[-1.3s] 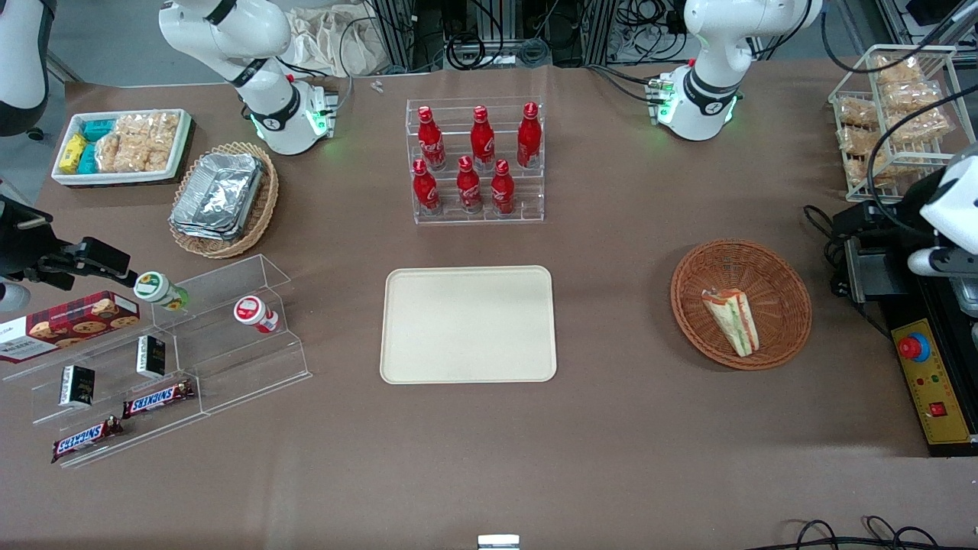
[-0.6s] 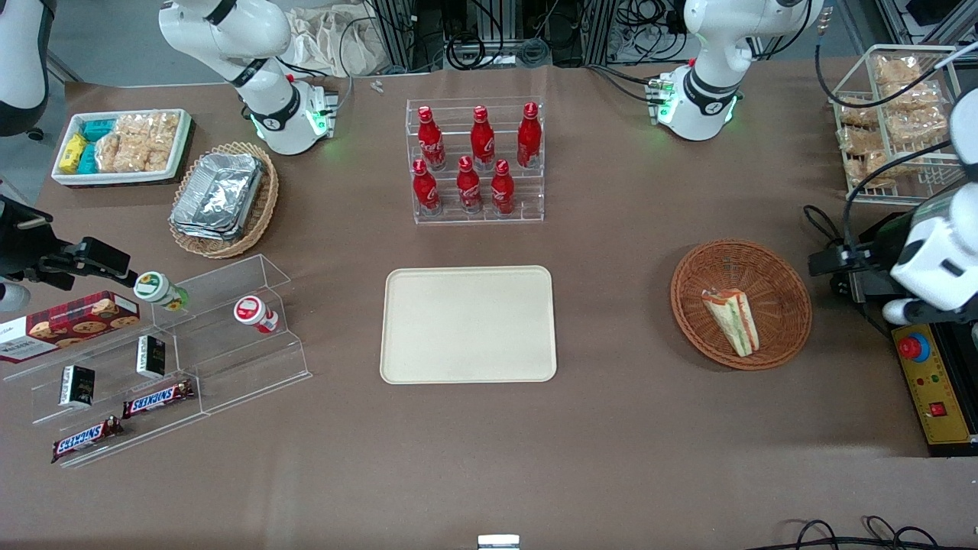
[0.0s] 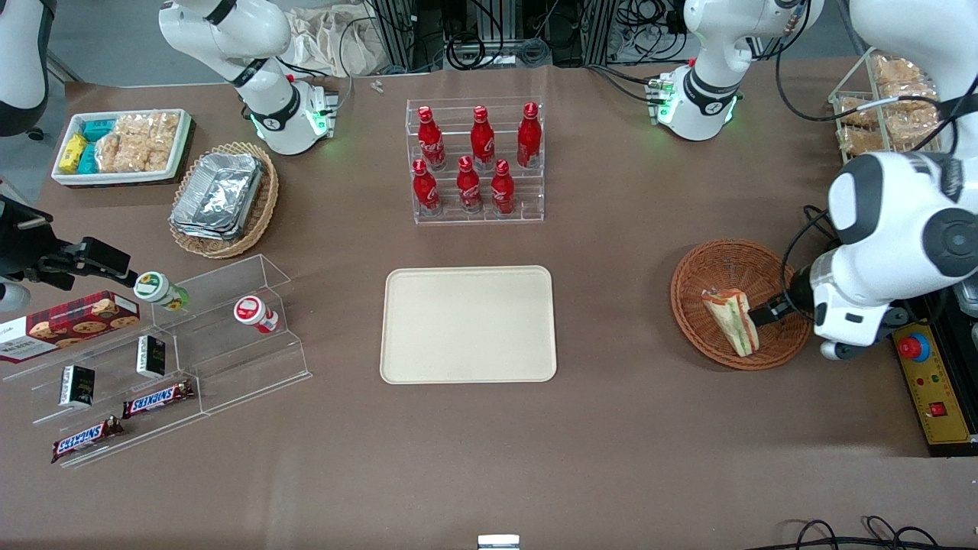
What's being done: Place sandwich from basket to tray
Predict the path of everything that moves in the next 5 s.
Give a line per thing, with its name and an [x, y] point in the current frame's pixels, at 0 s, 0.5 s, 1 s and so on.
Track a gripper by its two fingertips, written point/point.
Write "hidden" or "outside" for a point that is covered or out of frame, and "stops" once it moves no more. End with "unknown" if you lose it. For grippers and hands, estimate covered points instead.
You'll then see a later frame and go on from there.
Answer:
wrapped triangular sandwich: [732, 321] [732, 321] [733, 321] [739, 325] [779, 311] [676, 317] [566, 324] [538, 323] [531, 321] stops
right gripper: [750, 313]/[756, 322] [730, 313]/[742, 314] [716, 314]/[732, 308] [728, 319]/[743, 310] [771, 311]/[786, 301] [667, 318]/[685, 313] [555, 326]/[576, 325] [527, 326]/[549, 326] [519, 324]/[543, 324] [581, 319]/[599, 324] [651, 313]/[662, 325]

